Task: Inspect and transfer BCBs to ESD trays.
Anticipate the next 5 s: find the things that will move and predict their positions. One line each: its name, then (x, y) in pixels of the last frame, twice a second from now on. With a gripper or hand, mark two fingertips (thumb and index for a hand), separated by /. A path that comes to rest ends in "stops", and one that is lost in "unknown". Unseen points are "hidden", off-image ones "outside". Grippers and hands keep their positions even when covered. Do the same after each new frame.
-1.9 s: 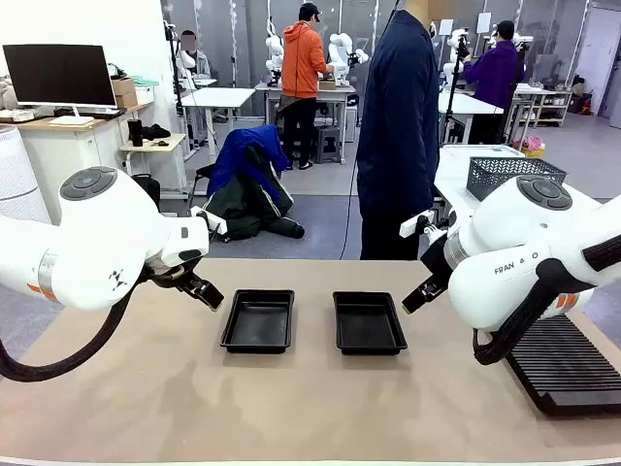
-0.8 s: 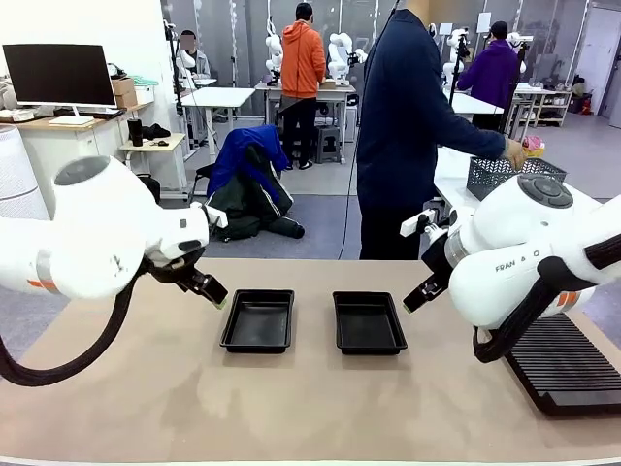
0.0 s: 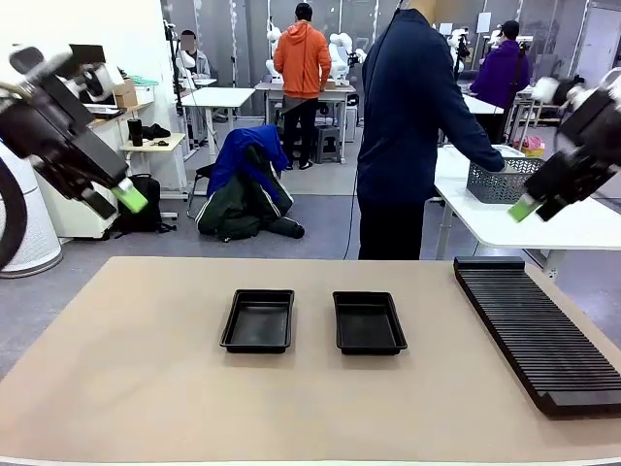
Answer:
green circuit board: hidden (531, 160) (499, 131) (498, 126) (498, 121) (497, 123) (497, 128) (496, 134) (497, 134) stops
hand on the left: (514, 173)/(519, 179) (540, 152)/(541, 160) (507, 120)/(509, 128) (494, 124)/(496, 131) (481, 128)/(483, 134) (477, 130)/(479, 135) (480, 130)/(483, 135) (483, 129)/(486, 135) (491, 128)/(494, 134) (501, 127)/(504, 131) (504, 126)/(506, 131)
hand on the right: outside outside outside outside (484, 122)/(506, 115) (485, 124)/(504, 118) (485, 127)/(500, 124) (486, 130)/(497, 131) (486, 128)/(495, 130) (487, 124)/(495, 125) (487, 123)/(495, 124)
robot's left gripper: (136, 204)/(110, 212) (99, 159)/(75, 181) (100, 148)/(75, 173) (92, 131)/(66, 158) (95, 128)/(65, 158) (81, 121)/(41, 154) (71, 124)/(24, 155) (71, 123)/(24, 154) (73, 125)/(24, 156) (51, 107)/outside (53, 92)/outside
robot's right gripper: (546, 214)/(522, 211) (606, 192)/(587, 170) outside outside outside stops

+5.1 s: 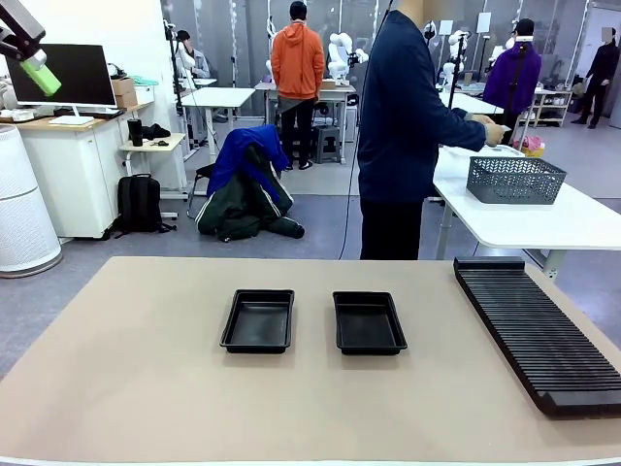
green circuit board: (499, 129) (503, 130) (509, 122) (504, 120) (502, 123) (502, 124) (499, 116) (464, 140) (429, 164) (460, 213) (507, 269)
hand on the left: (504, 126)/(506, 131) (501, 128)/(506, 134) (502, 118)/(509, 133) (503, 122)/(503, 130) (503, 127)/(500, 132) (504, 128)/(501, 133) (498, 116)/(496, 124) (457, 145)/(455, 157) (417, 175)/(414, 190) (384, 198)/(381, 213) (353, 220)/(349, 234)
hand on the right: (487, 123)/(495, 124) outside outside outside outside outside (457, 120)/(465, 118) (445, 138)/(451, 140) (432, 155)/(437, 161) (465, 201)/(472, 207) (509, 254)/(519, 259)

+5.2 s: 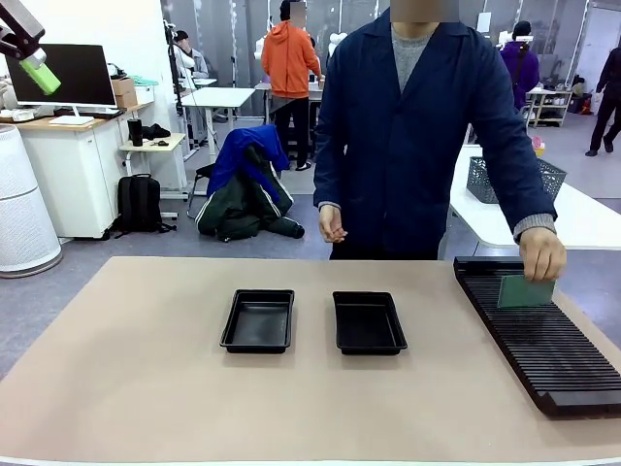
hand on the left: (341, 229)/(337, 242) (337, 230)/(332, 242) (327, 235)/(322, 246) (313, 245)/(308, 254) (313, 252)/(309, 260) (351, 245)/(347, 253) (403, 231)/(399, 240) (456, 190)/(453, 200) (515, 161)/(511, 172) (514, 173)/(518, 180) (520, 171)/(525, 176)
hand on the right: (527, 275)/(538, 280) (527, 281)/(538, 290) (534, 253)/(548, 268) (484, 224)/(495, 235) (425, 222)/(429, 227) outside outside outside outside outside outside
robot's right gripper: outside outside outside outside outside outside outside (598, 200)/(612, 230) (572, 225)/(592, 255) (548, 242)/(569, 269) (534, 255)/(555, 280)

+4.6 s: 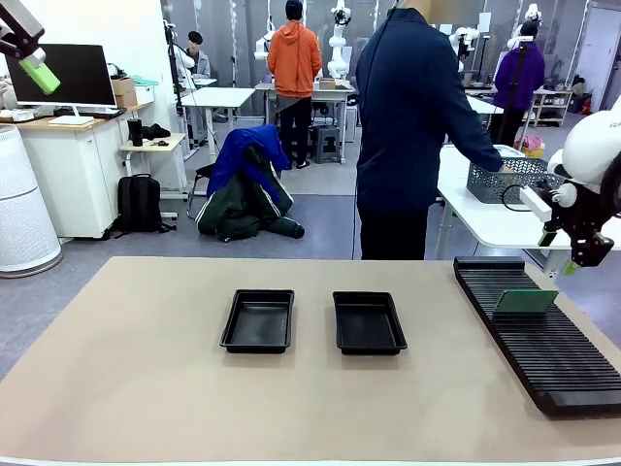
green circuit board: hidden hidden (521, 155) (507, 134) (504, 127) (502, 132) stops
hand on the left: (514, 173)/(518, 180) (521, 170)/(526, 175) (528, 150)/(528, 158) (512, 125)/(513, 133) (508, 121)/(510, 128) (496, 131)/(497, 137) (483, 141)/(483, 147) (485, 139)/(485, 144) (487, 131)/(490, 136) (495, 131)/(497, 136) (504, 130)/(506, 135)
hand on the right: outside outside outside (496, 116)/(506, 116) (497, 116)/(507, 117) (493, 127)/(509, 124) (489, 138)/(510, 131) (489, 136)/(510, 130) (491, 130)/(505, 129) (488, 129)/(497, 130) (486, 126)/(493, 126)
robot's right gripper: (545, 245)/(566, 272) (532, 257)/(553, 283) (529, 274)/(549, 300) (527, 281)/(544, 307) (526, 287)/(543, 312) (526, 286)/(542, 312) (528, 290)/(541, 311) (526, 293)/(535, 306) (529, 296)/(533, 302) (529, 297)/(529, 297) (529, 296)/(530, 297)

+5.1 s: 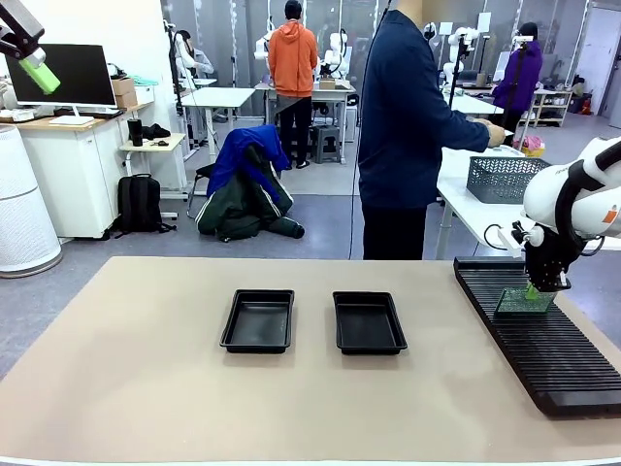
green circuit board: (526, 300) (530, 298) (548, 277) (588, 227) (616, 179) (619, 165) (619, 165) (613, 164) (568, 166) (500, 178) (425, 202)
green circuit board: (501, 133) (501, 135) (504, 138) (508, 137) (508, 124) (505, 124) (505, 124) (498, 123) (477, 123) (472, 151) hidden
hand on the left: (504, 130)/(506, 135) (503, 131)/(505, 137) (507, 133)/(507, 140) (512, 133)/(514, 139) (510, 121)/(510, 134) (507, 124)/(506, 130) (507, 125)/(506, 131) (499, 124)/(498, 132) (470, 121)/(478, 134) (461, 141)/(465, 152) (451, 156)/(454, 164)
hand on the right: (486, 126)/(493, 126) (486, 126)/(493, 127) outside outside outside outside outside (472, 125)/(482, 123) (465, 126)/(475, 120) (474, 150)/(481, 150) outside
robot's right gripper: (529, 296)/(530, 297) (533, 295)/(533, 295) (546, 277)/(546, 277) (598, 219)/(599, 219) outside outside outside outside (576, 157)/(576, 157) (504, 168)/(503, 168) (425, 196)/(424, 195)

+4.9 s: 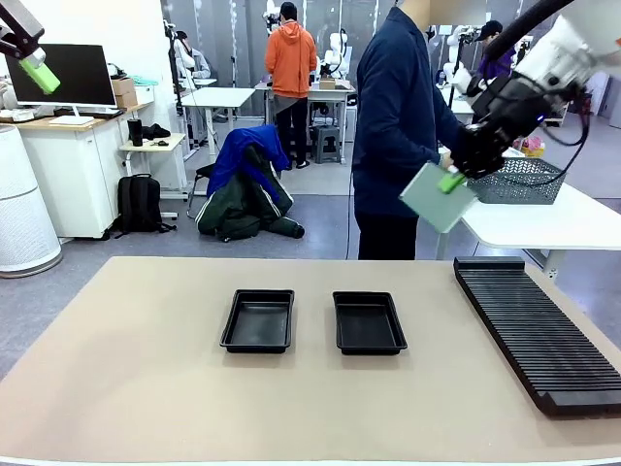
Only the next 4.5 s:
green circuit board: (439, 198) (369, 216) (326, 240) (284, 264) (250, 286) (247, 302) (247, 314) stops
robot's right gripper: (440, 192)/(439, 191) (369, 211)/(369, 211) (311, 232)/(311, 232) (274, 259)/(274, 258) (256, 280)/(256, 279) (254, 294)/(254, 294) (254, 306)/(254, 306) (259, 309)/(258, 309) stops

